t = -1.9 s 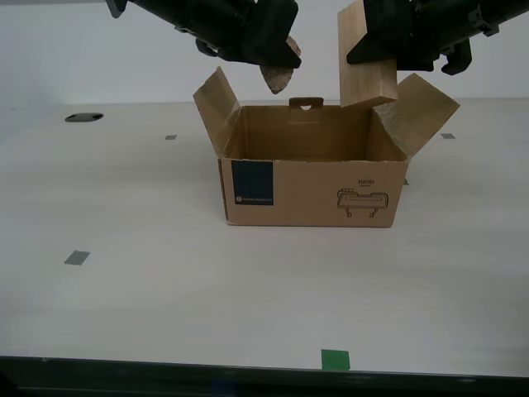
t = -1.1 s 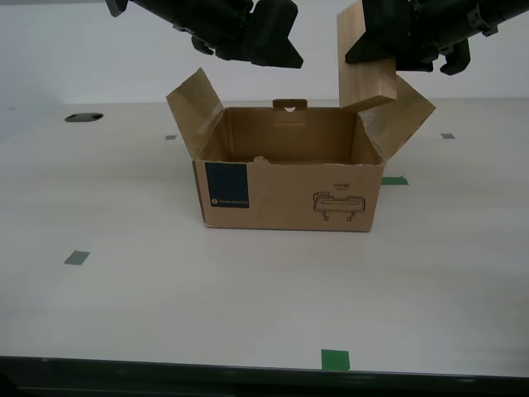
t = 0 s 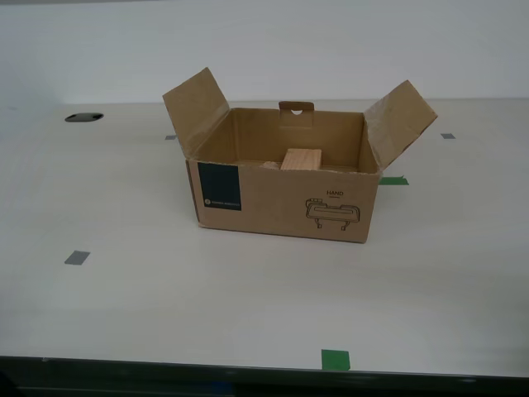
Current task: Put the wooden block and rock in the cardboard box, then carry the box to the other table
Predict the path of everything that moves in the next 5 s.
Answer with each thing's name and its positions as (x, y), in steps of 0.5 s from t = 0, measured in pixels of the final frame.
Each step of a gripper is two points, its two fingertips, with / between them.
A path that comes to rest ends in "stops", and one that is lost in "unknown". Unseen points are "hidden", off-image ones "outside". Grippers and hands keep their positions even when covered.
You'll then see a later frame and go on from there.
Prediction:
left gripper: outside outside outside outside (169, 13)/(200, 3) (159, 66)/(189, 60) (182, 88)/(210, 79) (185, 100)/(214, 96) (189, 116)/(221, 109) (191, 124)/(223, 119) (192, 124)/(226, 120)
right gripper: outside outside outside outside (438, 0)/(506, 19) (420, 34)/(486, 51) (398, 89)/(455, 104) (374, 123)/(426, 139) (363, 128)/(414, 144) (361, 126)/(411, 143) (356, 124)/(409, 142)

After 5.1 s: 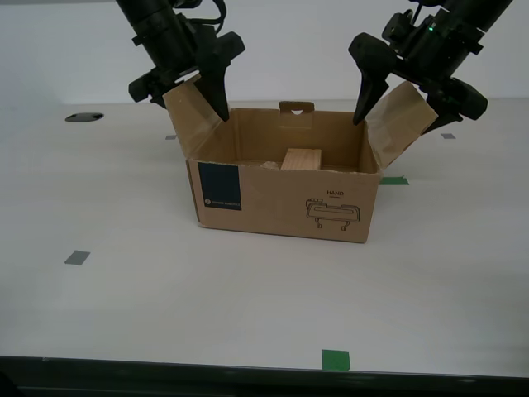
open cardboard box: (288, 167) (288, 167) (288, 167) (289, 167) (291, 163) (298, 149) (305, 134) (310, 122) (309, 119) (309, 117) (310, 110)
small reddish rock: (269, 179) (269, 179) (269, 179) (270, 178) (272, 174) (275, 162) (278, 149) (281, 138) (280, 134) (279, 131) (280, 126)
wooden block: (299, 175) (299, 175) (299, 175) (300, 175) (303, 171) (308, 157) (314, 143) (318, 132) (317, 129) (316, 126) (317, 121)
left gripper: (192, 124)/(226, 120) (195, 124)/(224, 122) (203, 123)/(222, 121) (213, 122)/(218, 121) (213, 119)/(218, 117) (214, 101)/(218, 99) (215, 84)/(219, 82) (215, 68)/(219, 66) (213, 60)/(218, 59) (213, 57)/(217, 55) (216, 53)/(220, 52)
right gripper: (355, 124)/(408, 141) (358, 126)/(404, 140) (363, 129)/(392, 138) (371, 133)/(378, 135) (373, 129)/(378, 131) (383, 112)/(388, 114) (393, 95)/(397, 97) (402, 81)/(406, 83) (406, 83)/(410, 84) (405, 83)/(409, 84) (404, 75)/(408, 77)

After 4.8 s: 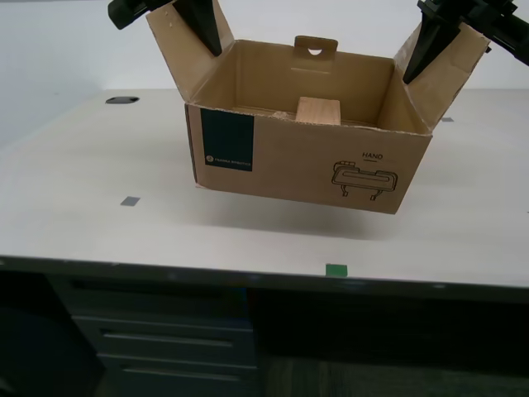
open cardboard box: (309, 117) (310, 100) (313, 96) (316, 102) (320, 108) (319, 107) (320, 106) (322, 105) (324, 103) (327, 98) (329, 97)
small reddish rock: (279, 131) (282, 117) (284, 115) (286, 121) (288, 127) (288, 127) (288, 126) (289, 125) (291, 122) (293, 116) (294, 115)
wooden block: (317, 127) (318, 111) (320, 107) (322, 113) (324, 118) (324, 118) (325, 117) (326, 116) (328, 114) (331, 108) (332, 107)
left gripper: (214, 57)/(218, 55) (219, 47)/(223, 45) (221, 48)/(225, 46) (222, 55)/(226, 54) (222, 63)/(226, 61) (222, 64)/(226, 62) (222, 63)/(227, 62) (225, 61)/(229, 59) (228, 58)/(233, 56) (233, 52)/(237, 50) (235, 50)/(239, 48)
right gripper: (405, 83)/(409, 84) (401, 62)/(406, 64) (401, 55)/(405, 57) (403, 57)/(407, 59) (405, 60)/(409, 61) (405, 59)/(409, 61) (405, 59)/(409, 61) (407, 60)/(411, 62) (409, 60)/(413, 62) (411, 59)/(416, 61) (413, 59)/(417, 61)

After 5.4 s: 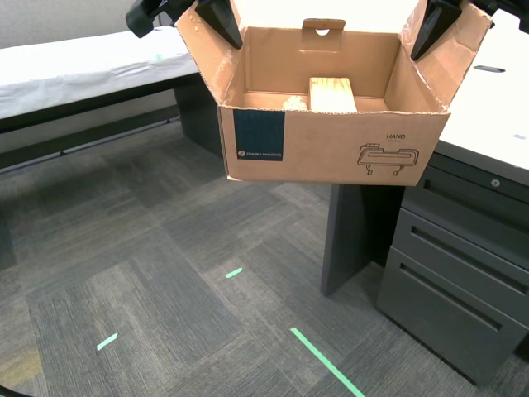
open cardboard box: (329, 98) (332, 116) (333, 120) (333, 120) (334, 120) (329, 118) (323, 115) stops
small reddish rock: (294, 115) (298, 137) (299, 142) (300, 142) (300, 142) (297, 140) stops
wooden block: (332, 108) (336, 126) (336, 129) (336, 130) (336, 131) (333, 128) (329, 125) stops
left gripper: (236, 50)/(240, 48) (230, 82)/(234, 81) (229, 88)/(234, 86) (230, 87)/(234, 85) (230, 85)/(235, 84) stops
right gripper: (413, 60)/(417, 61) (413, 64)/(417, 66) (414, 66)/(418, 68) (415, 68)/(419, 69) (416, 69)/(420, 71) (409, 65)/(413, 67) (402, 61)/(406, 63) stops

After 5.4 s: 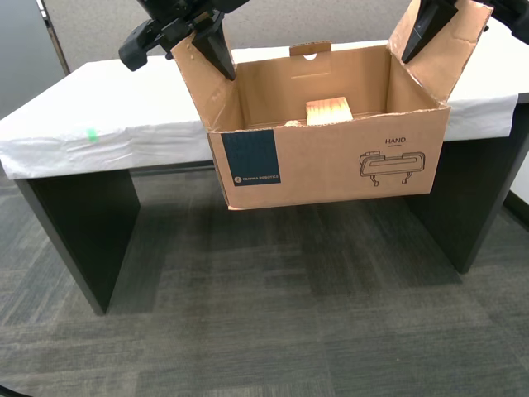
open cardboard box: (325, 116) (324, 114) (324, 116) (324, 127) (321, 132) (319, 138) (316, 137) (316, 133) (314, 129) (308, 117) (300, 115)
small reddish rock: (293, 140) (293, 138) (292, 139) (290, 150) (283, 153) (275, 157) (271, 155) (271, 151) (272, 146) (271, 133) (268, 130)
wooden block: (330, 127) (329, 125) (329, 126) (328, 135) (321, 140) (314, 146) (311, 145) (311, 139) (311, 135) (308, 121) (302, 119)
left gripper: (229, 82)/(233, 80) (228, 81)/(232, 79) (227, 84)/(231, 82) (218, 97)/(222, 96) (211, 96)/(215, 94) (204, 94)/(209, 92) (202, 93)/(206, 91) (203, 90)/(207, 88) (204, 84)/(208, 83) (202, 74)/(206, 72) (206, 75)/(210, 73)
right gripper: (404, 63)/(408, 65) (402, 60)/(407, 62) (402, 60)/(406, 62) (402, 66)/(407, 68) (401, 77)/(406, 78) (400, 87)/(405, 89) (398, 89)/(402, 90) (396, 85)/(400, 87) (395, 79)/(399, 81) (388, 61)/(393, 63) (374, 63)/(378, 65)

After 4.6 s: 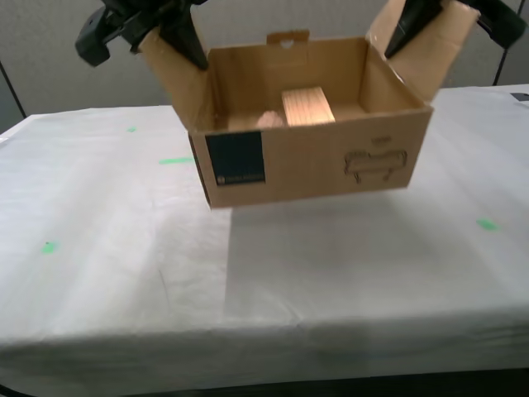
open cardboard box: (307, 114) (298, 116) (289, 117) (283, 119) (280, 122) (279, 122) (282, 126) (286, 133) (290, 137) stops
small reddish rock: (270, 130) (267, 130) (264, 129) (261, 131) (259, 133) (258, 134) (262, 138) (267, 143) hidden hidden hidden
wooden block: (308, 118) (301, 119) (294, 119) (289, 121) (285, 123) (283, 124) (287, 127) (293, 135) (294, 143) stops
left gripper: (202, 71)/(206, 69) (207, 76)/(211, 74) (213, 80)/(216, 79) (212, 84)/(215, 83) (207, 87)/(211, 86) (206, 89)/(209, 88) (203, 89)/(212, 88) (199, 88)/(217, 87) (196, 91)/(220, 87) (192, 89)/(224, 82) (188, 87)/(226, 78)
right gripper: (387, 57)/(391, 59) (369, 65)/(373, 66) (352, 73)/(356, 74) (343, 79)/(347, 80) (340, 83)/(343, 84) (339, 84)/(342, 85) (340, 84)/(343, 85) (337, 83)/(350, 86) (326, 80)/(364, 86) (324, 80)/(368, 86) (325, 80)/(369, 87)

